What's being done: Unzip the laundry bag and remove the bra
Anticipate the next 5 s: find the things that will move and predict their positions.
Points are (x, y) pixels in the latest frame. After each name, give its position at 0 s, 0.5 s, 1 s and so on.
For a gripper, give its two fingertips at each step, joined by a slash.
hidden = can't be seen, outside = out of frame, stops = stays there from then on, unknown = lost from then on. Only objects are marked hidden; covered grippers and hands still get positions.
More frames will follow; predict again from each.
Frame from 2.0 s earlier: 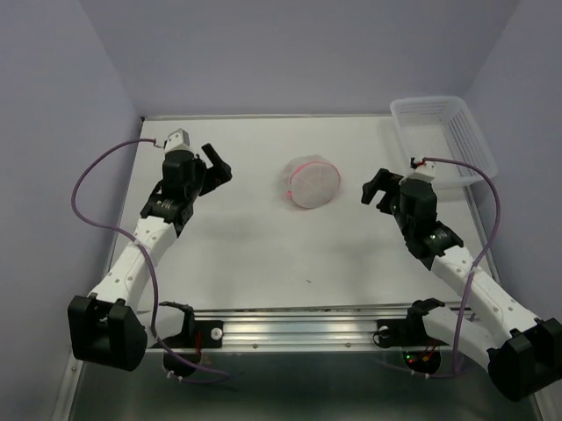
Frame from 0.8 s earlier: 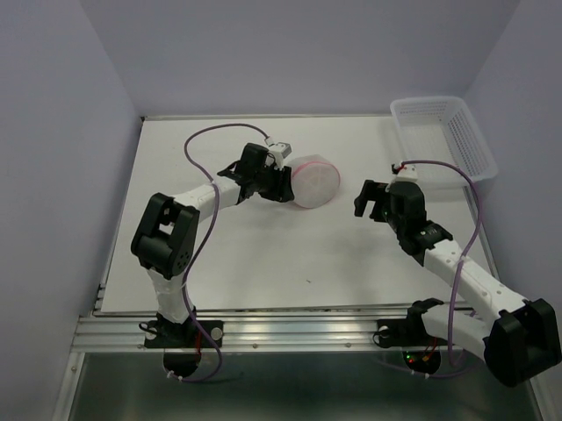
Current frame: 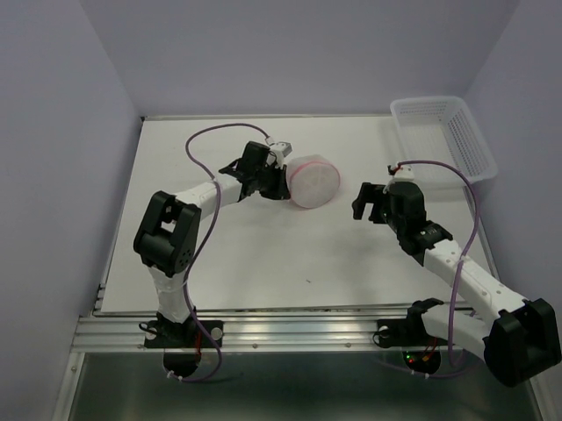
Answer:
white mesh laundry bag with pink zipper: (312, 182) (312, 181) (312, 181) (311, 181) (307, 182) (304, 185) (304, 189) stops
robot's left gripper: (291, 196)/(291, 196) (305, 183)/(305, 183) (297, 187)/(302, 187) (297, 183)/(316, 185) (310, 184)/(310, 184) (311, 181)/(311, 181) (312, 187)/(312, 187) stops
robot's right gripper: (354, 202)/(382, 203) (341, 210)/(366, 208) (343, 209)/(368, 208) (342, 212)/(367, 213) (341, 217)/(366, 217) (324, 217)/(345, 220) (313, 211)/(326, 212) (309, 209)/(317, 210) (310, 202)/(317, 204) stops

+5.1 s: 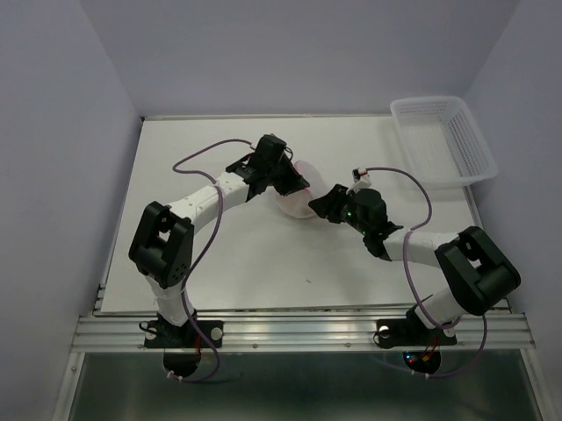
white mesh laundry bag with pink zipper: (299, 189) (300, 190) (300, 190) (300, 192) (299, 191) (297, 188) (296, 185) (293, 177) (294, 178) stops
robot's left gripper: (309, 186)/(309, 186) (309, 185)/(309, 185) (308, 186)/(308, 186) (306, 184)/(306, 184) (301, 183)/(301, 183) (301, 184)/(301, 184) (299, 181)/(299, 181) (300, 174)/(300, 174) (304, 175)/(304, 175) stops
robot's right gripper: (310, 201)/(317, 203) (311, 200)/(313, 200) (313, 200)/(313, 200) (316, 201)/(316, 201) (315, 201)/(315, 201) (312, 203)/(312, 203) (315, 207)/(315, 207) (319, 217)/(319, 217) (312, 217)/(321, 213) (304, 208)/(314, 204) (305, 205)/(308, 204)

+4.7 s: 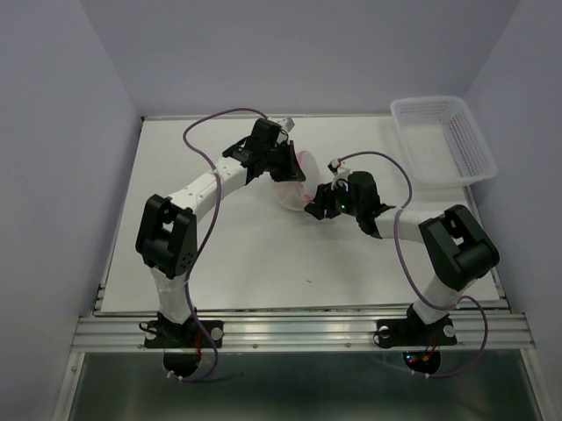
white mesh laundry bag with pink zipper: (297, 181) (296, 180) (304, 181) (314, 175) (324, 187) (327, 193) (329, 195) (323, 189) (326, 172) (345, 185) (347, 194)
robot's left gripper: (305, 179)/(305, 179) (305, 179)/(305, 179) (302, 179)/(302, 179) (293, 167)/(293, 167) (279, 173)/(302, 169) (296, 201)/(316, 193) (318, 199)/(318, 199) (315, 186)/(315, 186) (312, 170)/(312, 170) (293, 161)/(313, 158) (308, 203)/(326, 198)
robot's right gripper: (303, 208)/(313, 204) (306, 205)/(306, 204) (323, 202)/(323, 202) (330, 197)/(330, 197) (318, 216)/(318, 216) (317, 216)/(317, 216) (316, 218)/(316, 218) (337, 207)/(337, 207) (359, 186)/(359, 186) (340, 206)/(340, 206) (325, 218)/(325, 218)

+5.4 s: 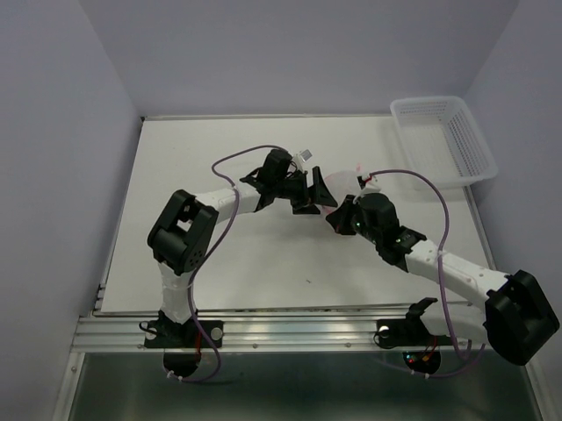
white mesh laundry bag with pink zipper: (344, 198) (336, 197) (331, 191) (335, 178) (342, 186) (344, 198) (345, 199) (343, 199) (337, 196) (335, 203) (328, 206)
robot's left gripper: (321, 212)/(337, 205) (333, 204)/(333, 204) (317, 188)/(317, 188) (315, 179)/(315, 179) (308, 176)/(318, 180) (290, 198)/(308, 195) (327, 204)/(343, 195) (341, 197)/(341, 197) (325, 192)/(325, 192) (313, 205)/(328, 202) (284, 204)/(304, 200)
robot's right gripper: (327, 215)/(327, 215) (328, 215)/(328, 215) (359, 204)/(359, 204) (369, 183)/(369, 183) (352, 199)/(352, 199) (336, 209)/(336, 209) (334, 212)/(334, 212) (334, 211)/(334, 211) (347, 208)/(347, 208) (356, 205)/(356, 205) (348, 215)/(374, 210)

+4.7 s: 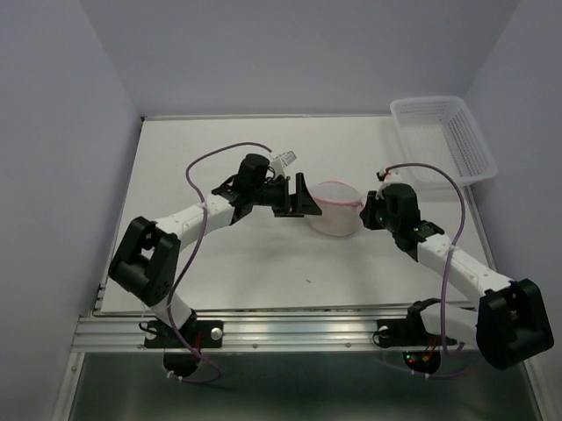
white mesh laundry bag with pink zipper: (335, 208) (325, 205) (328, 206) (329, 207) (329, 207) (327, 210) (316, 223) (313, 220) (323, 216) (330, 216) (333, 216)
robot's left gripper: (304, 213)/(321, 211) (269, 206)/(289, 200) (241, 214)/(261, 204) (232, 223)/(252, 211) (228, 222)/(248, 210) (234, 220)/(253, 208) (263, 211)/(281, 200) (283, 212)/(302, 202) (290, 231)/(309, 224) (302, 241)/(302, 241) (305, 214)/(305, 214)
robot's right gripper: (360, 213)/(365, 212) (339, 211)/(364, 198) (301, 208)/(307, 177) (303, 219)/(304, 190) (302, 203)/(303, 194) (298, 184)/(298, 184) (312, 181)/(312, 181) (321, 178)/(321, 178) (343, 171)/(343, 171) (358, 171)/(358, 171) (358, 193)/(384, 196)

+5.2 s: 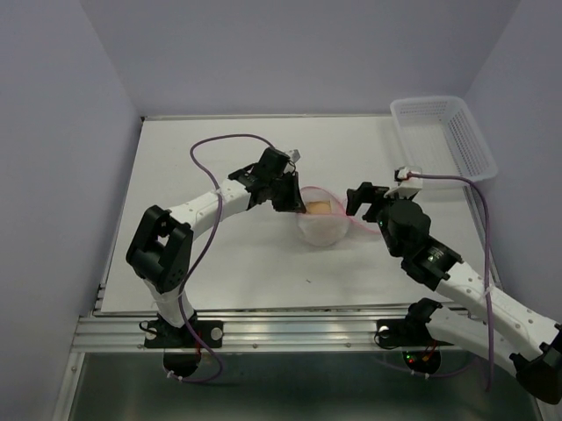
white mesh laundry bag with pink zipper: (335, 216) (333, 217) (333, 217) (333, 218) (333, 218) (335, 219) (335, 219) (334, 216) (332, 208) (339, 216) (345, 223)
beige bra: (321, 218) (318, 219) (317, 221) (316, 222) (317, 222) (319, 221) (319, 220) (319, 216) (321, 205) (321, 188) (322, 172)
robot's right gripper: (350, 188)/(380, 190) (308, 209)/(333, 203) (298, 216)/(320, 211) (304, 212)/(323, 210) (306, 212)/(325, 213) (308, 208)/(329, 213) (310, 208)/(332, 213) (324, 211)/(324, 211) (320, 185)/(320, 185) (327, 182)/(327, 182) (321, 152)/(321, 152)

